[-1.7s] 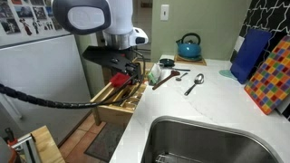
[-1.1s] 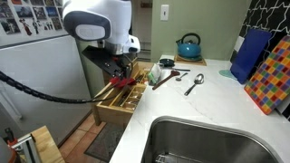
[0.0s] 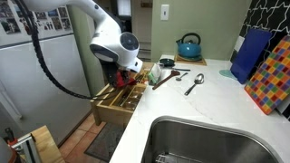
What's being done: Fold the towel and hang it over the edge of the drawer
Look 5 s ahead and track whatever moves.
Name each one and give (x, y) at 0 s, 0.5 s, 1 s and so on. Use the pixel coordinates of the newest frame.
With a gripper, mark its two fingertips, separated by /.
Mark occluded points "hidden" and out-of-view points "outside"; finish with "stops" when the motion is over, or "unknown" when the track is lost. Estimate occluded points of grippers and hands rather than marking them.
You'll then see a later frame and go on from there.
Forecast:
red towel: (122, 81) (122, 81) (122, 81) (122, 81) (122, 81) (121, 82) (119, 81) (120, 77) (125, 74) (125, 71) (124, 64)
gripper: (123, 80)/(117, 68) (124, 86)/(121, 74) (121, 92)/(121, 80) (119, 88)/(120, 77) (117, 85)/(118, 81) (119, 80)/(119, 79) (118, 74)/(117, 73) (121, 64)/(121, 64) (123, 62)/(122, 62) (119, 59)/(118, 59) (120, 51)/(119, 51)

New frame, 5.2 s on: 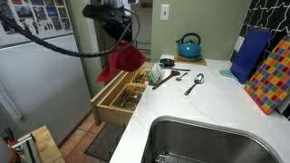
red towel: (123, 60) (132, 62) (137, 72) (138, 82) (141, 98) (148, 109) (155, 113) (158, 115) (159, 115) (161, 112) (164, 111)
gripper: (120, 47)/(119, 47) (125, 46)/(124, 46) (132, 59)/(131, 59) (133, 61)/(132, 61) (149, 82)/(148, 82) (172, 92)/(171, 92) (187, 104)/(186, 103) (182, 109)/(181, 108) (180, 101)/(179, 101) (180, 95)/(179, 94) (186, 94)/(181, 92)

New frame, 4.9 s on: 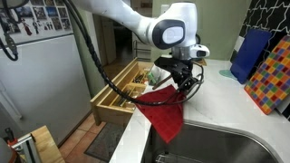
gripper: (185, 95)/(182, 93) (192, 90)/(180, 85) (198, 81)/(183, 75) (197, 88)/(182, 80) (191, 107)/(178, 94) (186, 111)/(174, 95) (174, 110)/(165, 92) (161, 126)/(153, 103) (157, 139)/(149, 114) (157, 143)/(149, 118) (164, 155)/(156, 130)

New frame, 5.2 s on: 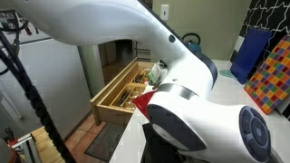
gripper: (164, 151)/(157, 127) (165, 144)/(159, 123) (165, 135)/(161, 123) (165, 131)/(161, 121) (158, 121)/(158, 120) (163, 122)/(159, 113) (167, 145)/(158, 122) (166, 150)/(159, 126) (167, 148)/(162, 126) (166, 143)/(163, 127) (167, 137)/(165, 128)

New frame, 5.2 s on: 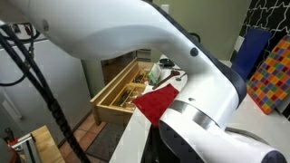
red towel: (168, 112) (168, 108) (167, 101) (167, 98) (168, 97) (169, 96) stops
gripper: (168, 132)/(167, 128) (167, 118)/(167, 117) (166, 104)/(165, 103) (167, 92)/(166, 91) (170, 90)/(169, 89) (172, 88)/(172, 88) (175, 86)/(170, 80) (182, 86)/(173, 73) (191, 87)/(178, 74) (196, 91)/(182, 77) (203, 103)/(189, 88)

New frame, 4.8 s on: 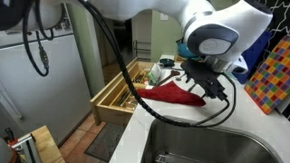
red towel: (170, 95) (170, 95) (170, 95) (169, 94) (169, 91) (168, 75) (143, 58) (133, 55) (120, 56) (115, 68) (120, 78)
gripper: (202, 98)/(187, 84) (204, 109)/(190, 94) (202, 110)/(191, 98) (198, 105)/(195, 101) (198, 84)/(197, 83) (176, 41)/(175, 41) (149, 22)/(148, 22) (142, 22)/(141, 21) (118, 23)/(117, 22) (111, 43)/(110, 43) (117, 55)/(117, 54)

